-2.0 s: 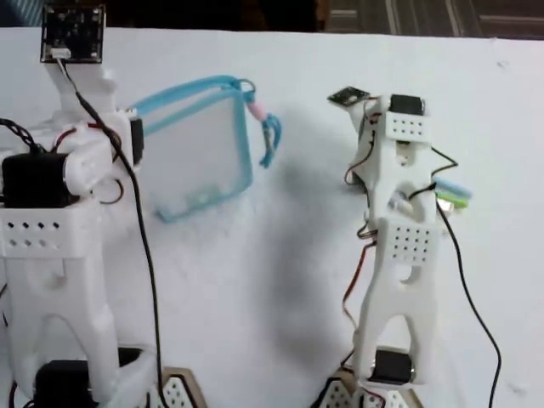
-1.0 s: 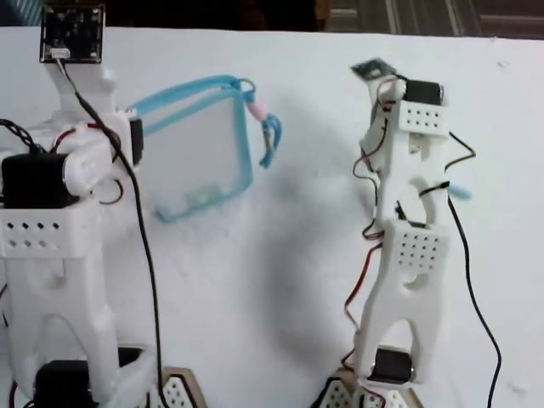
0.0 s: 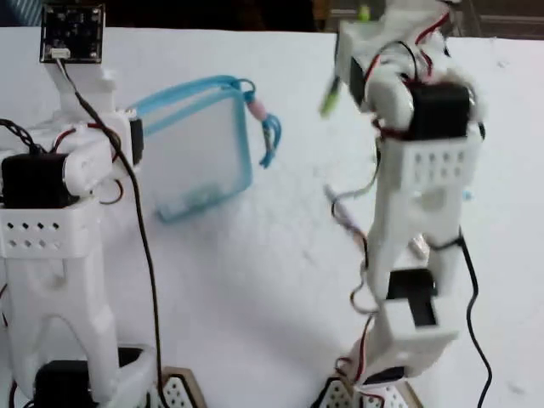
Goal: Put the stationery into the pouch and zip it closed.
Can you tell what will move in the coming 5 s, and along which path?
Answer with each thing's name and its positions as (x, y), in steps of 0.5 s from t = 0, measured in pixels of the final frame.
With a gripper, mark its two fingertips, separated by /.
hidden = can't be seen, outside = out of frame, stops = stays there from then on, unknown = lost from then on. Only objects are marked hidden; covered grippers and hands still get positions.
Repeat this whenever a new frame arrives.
green and black pen: (345, 61) (244, 45) (203, 39) (197, 46) (187, 95) (189, 159) (178, 177) stops
right gripper: (354, 32)/(366, 30) (251, 18)/(265, 15) (207, 13)/(223, 8) (196, 24)/(213, 21) (177, 63)/(198, 57) (209, 100)/(244, 87) (359, 125)/(391, 111) (353, 195)/(378, 176) (343, 216)/(360, 202) (349, 179)/(357, 173) (317, 103)/(328, 99)

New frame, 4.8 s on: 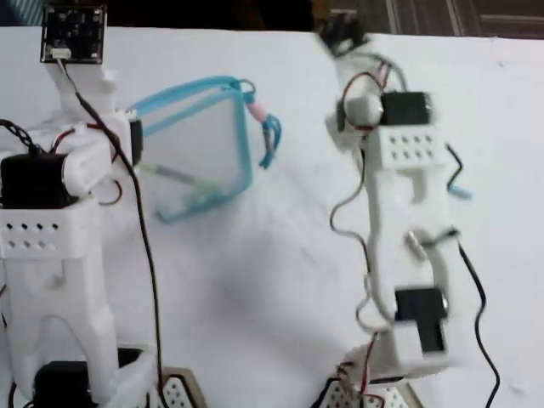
pale lavender pen: hidden hidden (204, 57) hidden (185, 178) stops
right gripper: (355, 133)/(365, 128) (259, 59)/(272, 55) (196, 30)/(214, 27) (180, 82)/(213, 69) (241, 85)/(285, 72) (321, 121)/(361, 110) (378, 203)/(408, 189) (404, 238)/(424, 226) (408, 212)/(424, 204) (344, 163)/(361, 154) (235, 111)/(255, 100)

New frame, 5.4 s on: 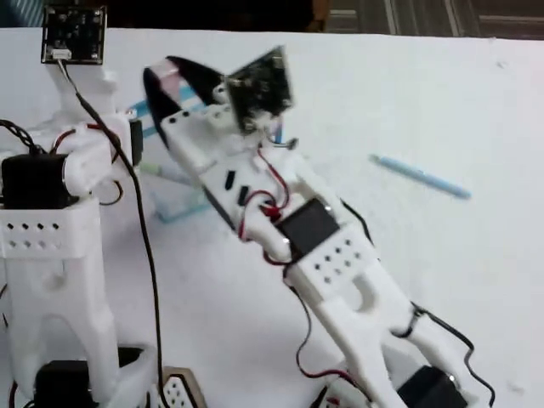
pink wrapped eraser: (167, 79) (172, 66) (176, 55) hidden hidden (219, 174) stops
light blue pen: (422, 177) (422, 177) (422, 177) (422, 177) (422, 177) (422, 177) (422, 177) (422, 177) (418, 192) (396, 209) (369, 224)
right gripper: (148, 69)/(170, 57) (153, 55)/(175, 45) (157, 48)/(181, 39) (157, 71)/(191, 58) (172, 81)/(216, 66) (311, 117)/(345, 100) (392, 169)/(413, 146) (400, 183)/(415, 159) (400, 185)/(408, 174) (382, 190)/(390, 183) (359, 196)/(369, 190)

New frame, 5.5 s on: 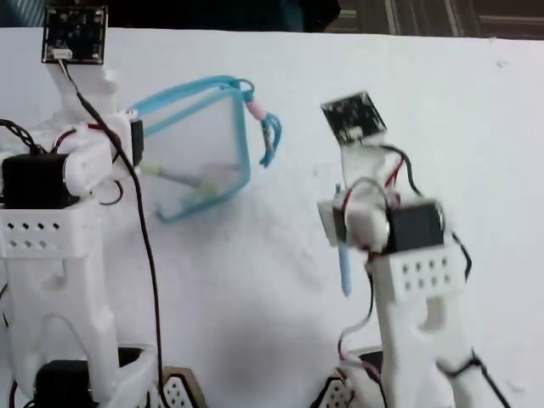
light blue pen: (343, 240) hidden (218, 62) (201, 28) (204, 36) (194, 64) (186, 88) (199, 112) (209, 131) (208, 134) (208, 137)
right gripper: (337, 201)/(348, 198) (281, 127)/(299, 121) (226, 40)/(247, 35) (206, 6)/(228, 4) (208, 13)/(230, 10) (194, 40)/(216, 35) (190, 56)/(213, 50) (217, 49)/(246, 42) (236, 49)/(267, 40) (217, 73)/(243, 64) (221, 73)/(243, 63)

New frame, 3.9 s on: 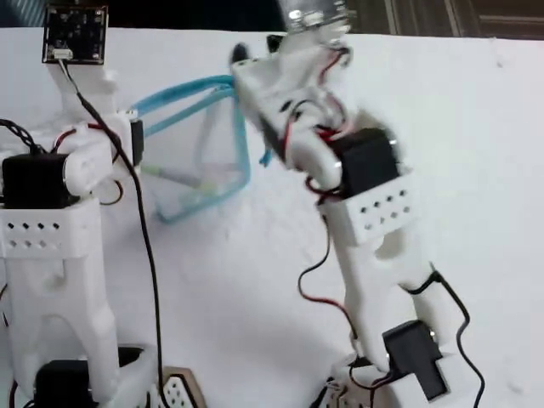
right gripper: (240, 44)/(272, 36) (221, 68)/(247, 59) (214, 80)/(236, 71) (253, 43)/(274, 34) (285, 45)/(308, 35) (308, 106)/(333, 94) (305, 152)/(330, 136) (267, 162)/(292, 143) (257, 152)/(280, 136) (280, 137)/(294, 130) (293, 147)/(307, 142)

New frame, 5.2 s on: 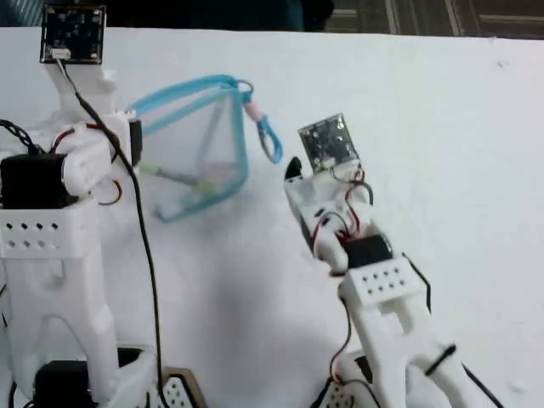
translucent pouch with blue trim: (190, 148) (190, 148) (190, 147) (189, 147) (189, 147) (189, 146) (188, 145) (187, 145) (185, 158) (183, 171) (181, 181)
left gripper: (127, 124)/(121, 119) (127, 124)/(121, 119) (127, 124)/(121, 119) (127, 124)/(121, 119) (127, 124)/(121, 119) (127, 124)/(121, 119) (127, 124)/(121, 119) (125, 120)/(115, 117) (117, 101)/(88, 105) (109, 82)/(61, 94) (103, 67)/(39, 85)
right gripper: (295, 156)/(313, 151) (292, 136)/(314, 133) (263, 144)/(287, 135) (236, 143)/(264, 128) (215, 104)/(256, 84) (194, 64)/(249, 40) (181, 34)/(227, 16) (175, 14)/(202, 6) (173, 11)/(202, 4) (172, 8)/(203, 2) (171, 6)/(204, 0)

